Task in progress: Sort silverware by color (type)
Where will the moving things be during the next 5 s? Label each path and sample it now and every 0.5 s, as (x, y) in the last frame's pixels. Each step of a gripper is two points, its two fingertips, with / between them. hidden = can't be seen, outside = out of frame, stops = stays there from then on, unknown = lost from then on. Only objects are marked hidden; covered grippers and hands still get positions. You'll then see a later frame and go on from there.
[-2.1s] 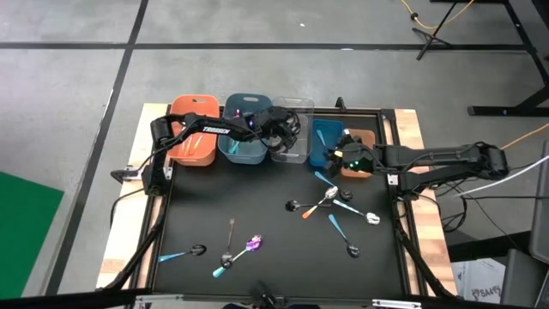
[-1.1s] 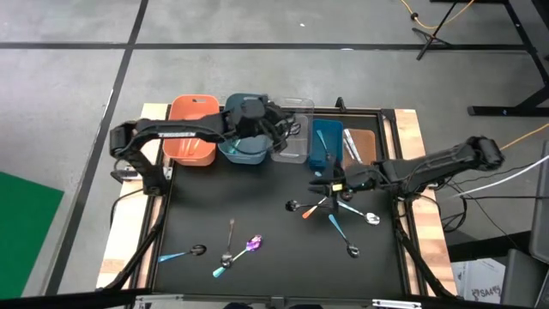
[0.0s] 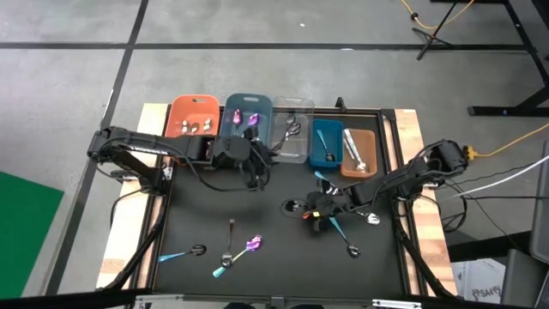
black spoon: (307, 205) (307, 205) (307, 205) (307, 205) (305, 204) (294, 199) (284, 194) (283, 174) (286, 151) (288, 127) (287, 130)
robot's left gripper: (277, 155)/(278, 162) (277, 157)/(278, 163) (277, 157)/(278, 163) (276, 163)/(276, 169) (266, 172)/(266, 179) (239, 176)/(239, 183) (229, 195)/(230, 201) stops
robot's right gripper: (304, 209)/(305, 205) (306, 208)/(306, 203) (308, 207)/(308, 203) (308, 208)/(308, 204) (306, 208)/(307, 206) (304, 207)/(304, 207) (285, 203)/(285, 203) (269, 156)/(269, 156) (286, 124)/(286, 124) (297, 122)/(297, 122) (298, 127)/(298, 127)

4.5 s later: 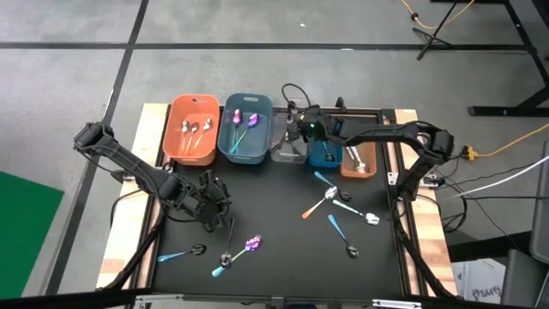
black spoon: (288, 127) (287, 130) (285, 133) (283, 135) (280, 138) stops
robot's left gripper: (231, 197)/(232, 202) (231, 197)/(232, 202) (231, 197)/(232, 202) (231, 197)/(232, 202) (231, 197)/(232, 202) (231, 197)/(232, 202) (230, 200)/(231, 206) (208, 238)/(210, 243) (188, 254)/(188, 259) (186, 253)/(186, 259) (182, 250)/(183, 256)
robot's right gripper: (297, 122)/(297, 122) (298, 127)/(298, 127) (295, 127)/(295, 127) (294, 129)/(294, 129) (289, 133)/(290, 133) stops

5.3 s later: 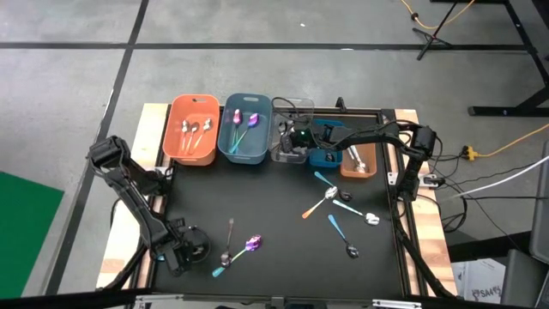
black spoon with blue handle: (184, 253) (184, 253) (184, 253) (188, 251) (209, 241) (254, 207) (274, 194) (280, 184) (282, 182) stops
robot's left gripper: (187, 248)/(188, 254) (187, 249)/(188, 254) (187, 248)/(188, 253) (195, 247)/(195, 248) (215, 243)/(215, 244) (256, 208)/(256, 209) (280, 195)/(280, 195) (283, 187)/(283, 187) stops
robot's right gripper: (288, 136)/(289, 135) (286, 134)/(288, 133) (297, 130)/(299, 129) (324, 136)/(325, 134) (325, 147)/(327, 144) (314, 160)/(316, 158) (292, 167)/(293, 166) (283, 167)/(284, 166) (281, 163)/(282, 163) stops

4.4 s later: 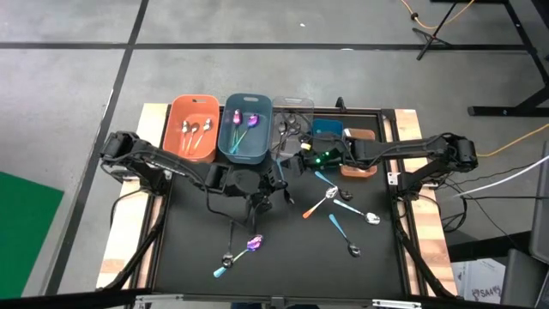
black spoon with blue handle: (284, 181) (284, 182) (284, 182) (284, 184) (284, 190) (284, 191) (284, 192) (283, 192) (281, 193) (277, 194) (276, 194)
robot's left gripper: (287, 185)/(287, 185) (287, 186)/(287, 186) (288, 185)/(287, 186) (287, 185)/(287, 185) (286, 194)/(286, 194) (286, 195)/(286, 195) (286, 196)/(286, 196) (286, 196)/(285, 196) (284, 196)/(284, 196) (280, 197)/(279, 197) (279, 195)/(279, 195)
robot's right gripper: (281, 163)/(282, 162) (281, 162)/(283, 161) (281, 162)/(283, 161) (281, 163)/(283, 163) (281, 169)/(282, 168) (281, 174)/(282, 173) (283, 173)/(284, 172) (283, 170)/(284, 170) (279, 176)/(284, 174) stops

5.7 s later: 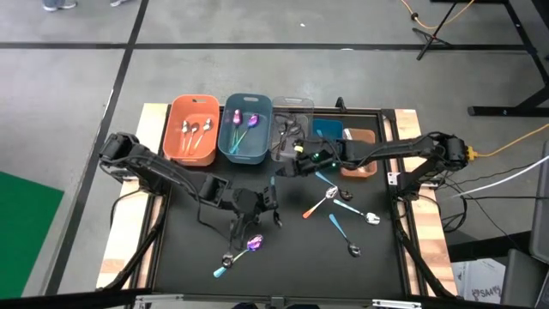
black spoon with blue handle: (275, 203) (278, 200) (280, 198) (280, 197) (280, 196) (286, 186) (307, 157) (323, 141) (326, 141) (327, 142) (321, 142)
robot's left gripper: (278, 206)/(278, 206) (281, 204)/(280, 205) (282, 202)/(282, 202) (283, 201)/(282, 201) (282, 205)/(281, 206) (282, 202)/(281, 202) (282, 193)/(281, 194) (283, 191)/(282, 192) (283, 188)/(282, 189) (278, 187)/(277, 189) (258, 200)/(259, 202)
robot's right gripper: (276, 175)/(281, 174) (273, 181)/(278, 181) (273, 180)/(278, 181) (274, 178)/(275, 178) (274, 178)/(274, 178) (277, 169)/(277, 169) (298, 145)/(298, 145) (320, 124)/(320, 124) (321, 128)/(321, 128) stops

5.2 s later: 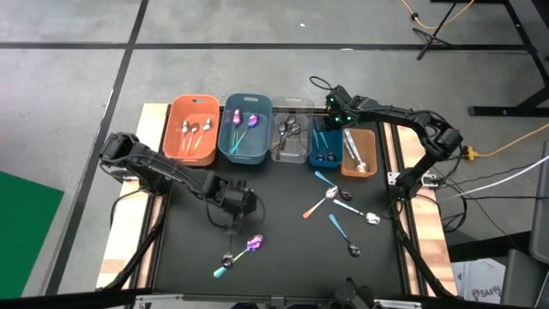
black spoon: (228, 245) (228, 245) (228, 245) (228, 245) (228, 245) (230, 245) (237, 241) (246, 230) (261, 183) (275, 136) (284, 108)
robot's left gripper: (247, 212)/(247, 213) (239, 229)/(238, 231) (241, 224)/(236, 230) (233, 240)/(229, 242) (233, 246)/(229, 247) (232, 247)/(228, 249) (232, 246)/(232, 246) (247, 225)/(247, 225) (284, 196)/(284, 196) (296, 130)/(296, 131) (287, 108)/(287, 108)

